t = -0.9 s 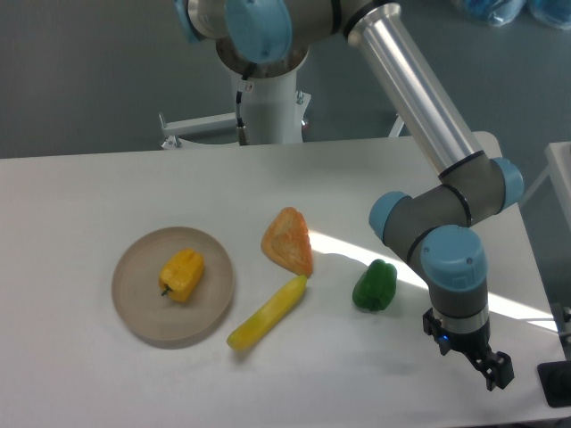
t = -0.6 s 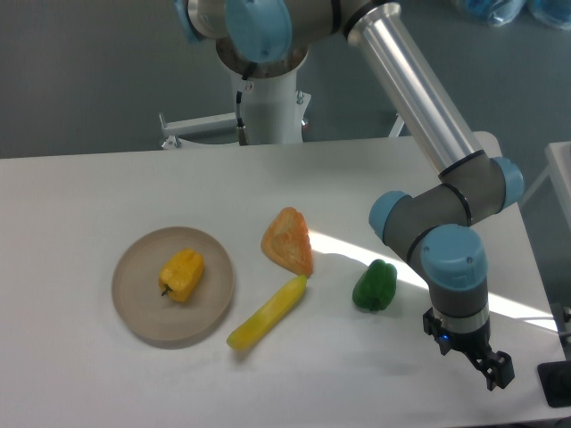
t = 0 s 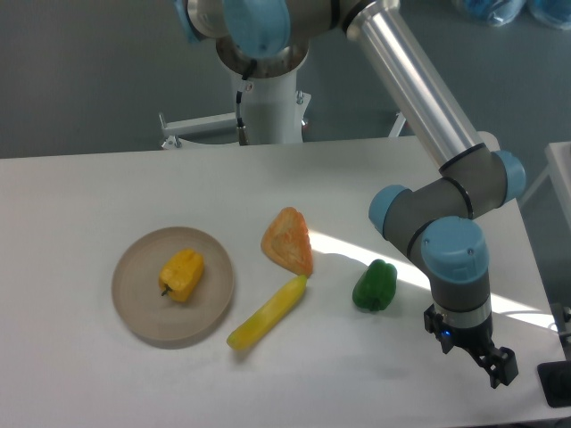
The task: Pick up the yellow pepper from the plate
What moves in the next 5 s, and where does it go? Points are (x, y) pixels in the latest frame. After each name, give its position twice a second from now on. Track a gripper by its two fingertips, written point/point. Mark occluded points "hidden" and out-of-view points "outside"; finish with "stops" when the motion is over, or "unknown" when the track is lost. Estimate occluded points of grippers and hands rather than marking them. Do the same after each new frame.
gripper: (499, 385)/(451, 351) (494, 365)/(444, 333) (431, 298)/(378, 275) (324, 246)/(273, 229) (252, 259)/(205, 241) (224, 264)/(180, 244) (212, 271)/(171, 250) (204, 271)/(164, 249) (200, 272)/(162, 249) (204, 275)/(167, 252) (194, 273)/(176, 262)

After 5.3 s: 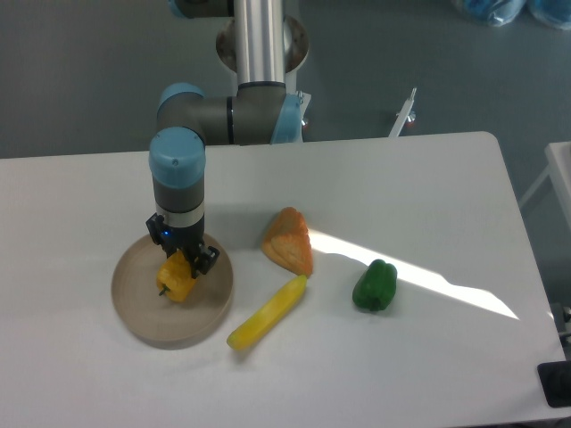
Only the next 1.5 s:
yellow pepper: (178, 276) (184, 275) (271, 266) (338, 256)
gripper: (193, 272)/(177, 262) (195, 271)/(179, 261) (286, 265)/(268, 255) (395, 258)/(376, 247)

